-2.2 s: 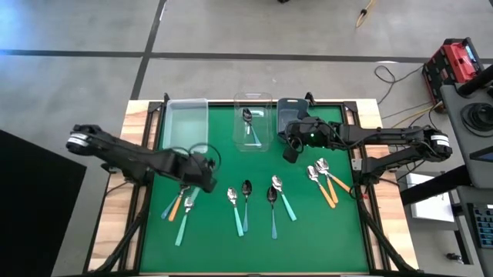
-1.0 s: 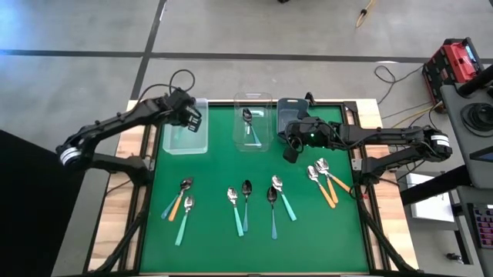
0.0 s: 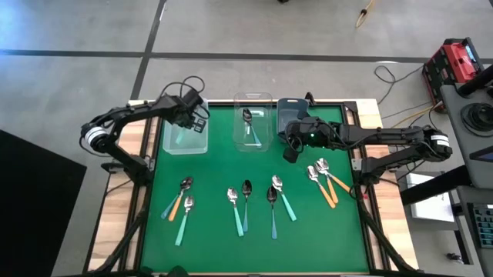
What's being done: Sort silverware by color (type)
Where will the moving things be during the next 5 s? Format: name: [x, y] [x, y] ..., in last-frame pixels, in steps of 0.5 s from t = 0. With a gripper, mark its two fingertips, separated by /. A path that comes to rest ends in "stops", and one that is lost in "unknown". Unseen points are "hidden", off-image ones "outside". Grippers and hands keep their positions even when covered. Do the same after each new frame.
robot's left gripper: [187, 123]/[188, 123] [185, 123]/[185, 123] [184, 124]/[185, 124] [183, 124]/[183, 125] [182, 125]/[183, 125] [182, 125]/[183, 126] [181, 125]/[183, 125] [181, 125]/[183, 125] [181, 125]/[183, 125] [179, 121]/[185, 122] [196, 106]/[201, 109]

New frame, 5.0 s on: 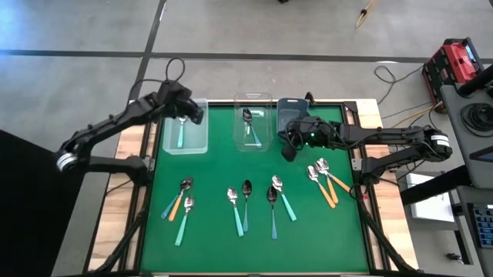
robot's left gripper: [196, 106]/[201, 109] [224, 117]/[226, 123] [226, 114]/[229, 120] [216, 103]/[220, 110] [214, 103]/[218, 109] [211, 103]/[214, 110] [209, 104]/[212, 110] [203, 106]/[206, 113] stops
robot's right gripper: [277, 134]/[277, 134] [275, 137]/[275, 137] [269, 134]/[269, 134] [266, 136]/[266, 136] [284, 158]/[284, 158] [303, 180]/[303, 180] [324, 187]/[325, 187] [321, 188]/[322, 187] [316, 187]/[320, 183] stops

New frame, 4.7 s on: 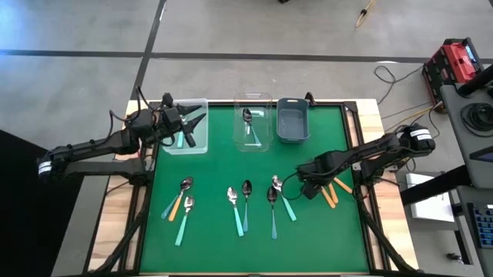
orange-handled spoon: [321, 187] [308, 179] [296, 171] [283, 162] [284, 138] [290, 115] [294, 118] [293, 120] [293, 117] [290, 112] [277, 112]
robot's left gripper: [202, 106]/[206, 113] [202, 106]/[206, 113] [202, 106]/[206, 113] [203, 107]/[206, 113] [203, 107]/[207, 113] [203, 107]/[207, 113] [203, 107]/[207, 113] [203, 107]/[207, 113] [203, 107]/[207, 113] [214, 120]/[216, 127] [233, 121]/[234, 128]
robot's right gripper: [315, 188]/[319, 184] [315, 187]/[316, 186] [306, 186]/[306, 186] [275, 158]/[275, 158] [266, 139]/[266, 139] [288, 111]/[288, 111] [290, 115]/[290, 115] [289, 117]/[289, 117] [289, 118]/[289, 118] [289, 108]/[289, 108] [273, 102]/[273, 102]

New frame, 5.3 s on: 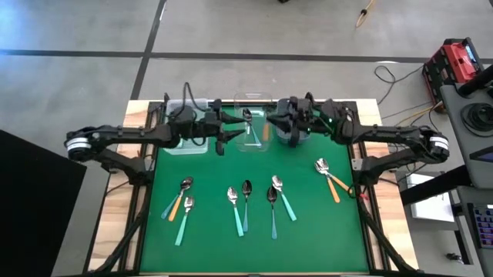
orange-handled spoon: [267, 125] [264, 129] [263, 129] [263, 129] [264, 128] [263, 128] hidden [291, 112] [290, 117] [290, 121] [293, 118]
robot's left gripper: [246, 122]/[246, 130] [263, 128]/[262, 140] [267, 134]/[266, 141] [267, 136]/[267, 137] [267, 134]/[267, 135] [267, 133]/[267, 135] [250, 119]/[250, 131] [213, 109]/[216, 124] [191, 105]/[195, 119] stops
robot's right gripper: [266, 118]/[266, 118] [263, 126]/[263, 126] [263, 126]/[263, 126] [263, 128]/[263, 125] [260, 128]/[260, 120] [254, 122]/[254, 122] [270, 107]/[270, 106] [282, 108]/[282, 108] [282, 115]/[282, 115] stops

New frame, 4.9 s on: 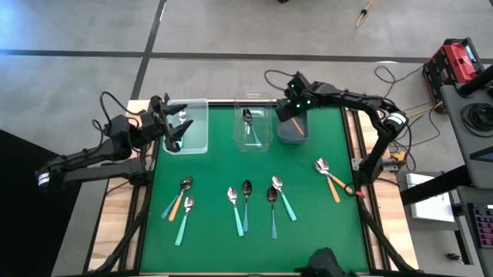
robot's left gripper: [188, 105]/[193, 119] [188, 105]/[193, 119] [188, 105]/[193, 119] [188, 105]/[193, 119] [188, 105]/[193, 119] [188, 105]/[193, 119] [188, 105]/[193, 119] [188, 105]/[193, 119] [191, 107]/[195, 121] [212, 126]/[215, 136] [211, 155]/[216, 162]
robot's right gripper: [283, 114]/[283, 114] [283, 114]/[283, 114] [287, 117]/[287, 117] [285, 116]/[285, 116] [285, 116]/[286, 116] [284, 117]/[286, 116] [287, 113]/[290, 112] [289, 110]/[291, 109] [283, 109]/[285, 108] [276, 113]/[278, 110] [274, 120]/[276, 117]

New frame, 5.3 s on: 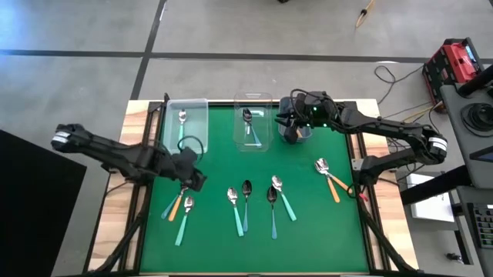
blue-handled spoon: [176, 199] [176, 199] [176, 199] [176, 199] [176, 199] [178, 198] [177, 197] [177, 196] [176, 195] [177, 193] [210, 175]
robot's left gripper: [199, 172]/[206, 177] [172, 192]/[180, 198] [167, 192]/[176, 198] [168, 192]/[176, 199] [169, 193]/[177, 199] [170, 190]/[178, 197] [170, 190]/[178, 196] [172, 192]/[176, 195] [174, 193]/[174, 193] [178, 189]/[178, 189] [217, 175]/[217, 175]

